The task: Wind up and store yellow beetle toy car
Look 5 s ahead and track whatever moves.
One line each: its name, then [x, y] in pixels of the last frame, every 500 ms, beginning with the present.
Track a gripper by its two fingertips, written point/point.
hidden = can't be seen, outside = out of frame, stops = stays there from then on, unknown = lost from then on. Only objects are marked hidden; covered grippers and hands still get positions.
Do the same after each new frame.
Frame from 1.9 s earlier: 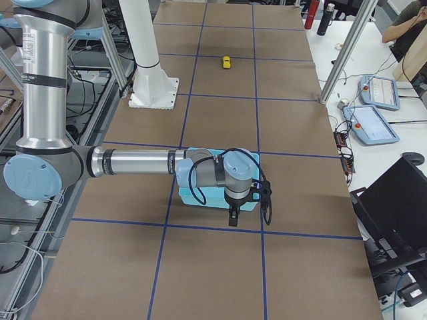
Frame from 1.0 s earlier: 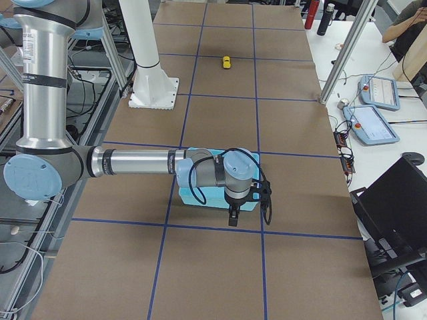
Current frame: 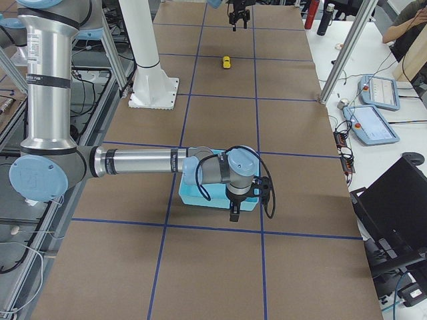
robot's left gripper: [247, 30]/[237, 32] [244, 35]/[231, 37] [239, 46]/[225, 47] [235, 58]/[222, 59] [233, 64]/[220, 65] [232, 65]/[220, 66] [233, 65]/[220, 66] [235, 65]/[222, 65] [236, 65]/[224, 66] [235, 67]/[225, 68] [233, 66]/[225, 67]

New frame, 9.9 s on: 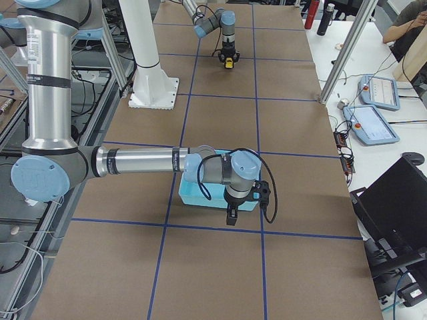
yellow beetle toy car: [229, 63] [229, 62] [228, 62] [229, 61] [229, 60] [228, 60] [228, 59] [228, 58] [228, 57] [227, 61] [226, 71]
robot's left gripper: [235, 68]/[228, 68] [234, 68]/[227, 68] [234, 67]/[227, 67] [234, 67]/[227, 67] [234, 66]/[227, 66] [234, 65]/[227, 65] [233, 65]/[226, 65] [233, 64]/[226, 64] [233, 63]/[226, 63] [233, 61]/[226, 61] [235, 59]/[224, 59]

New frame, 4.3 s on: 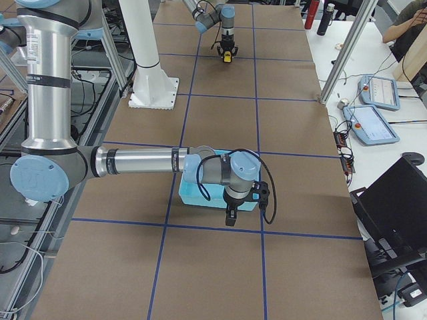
yellow beetle toy car: [228, 57] [227, 66] [226, 76] [225, 86] [224, 93] [224, 100] [223, 104] stops
robot's left gripper: [233, 62]/[226, 62] [233, 61]/[225, 61] [237, 58]/[224, 58] [241, 52]/[228, 53] [250, 35]/[239, 37] [255, 13]/[247, 18] outside/[249, 0] outside stops
robot's right gripper: [229, 199]/[228, 222] [229, 200]/[228, 222] [229, 200]/[228, 222] [230, 199]/[228, 222] [230, 199]/[228, 221] [232, 198]/[231, 221] [255, 169]/[260, 190] [249, 117]/[262, 131] [233, 102]/[249, 110] [226, 103]/[243, 106] [219, 98]/[235, 100]

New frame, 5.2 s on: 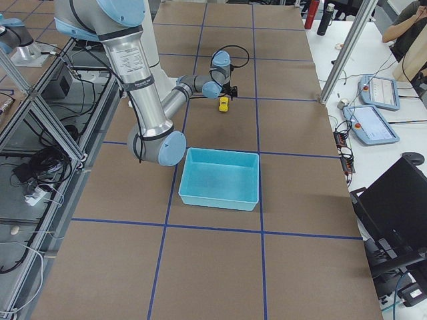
yellow beetle toy car: [223, 104] [223, 104] [222, 102] [220, 100] [220, 96] [227, 92] [221, 121] [216, 150] [215, 168] [217, 179] [219, 182]
robot's right gripper: [216, 97]/[232, 99] [219, 99]/[233, 100] [217, 100]/[232, 102] [216, 101]/[228, 102] [218, 92]/[225, 93] [226, 87]/[234, 89] [222, 105]/[231, 107] [210, 140]/[220, 141] [212, 169]/[222, 170] [213, 177]/[223, 177] [213, 177]/[223, 178]

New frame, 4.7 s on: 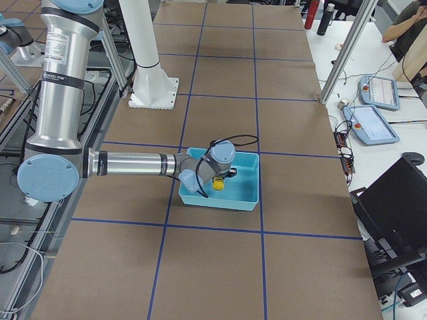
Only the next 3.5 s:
robot's right gripper: [213, 176]/[223, 177] [213, 177]/[222, 178] [210, 172]/[228, 173] [214, 166]/[234, 171] [237, 162]/[253, 177] [256, 170]/[262, 192] [241, 192]/[238, 215] [231, 199]/[225, 223]

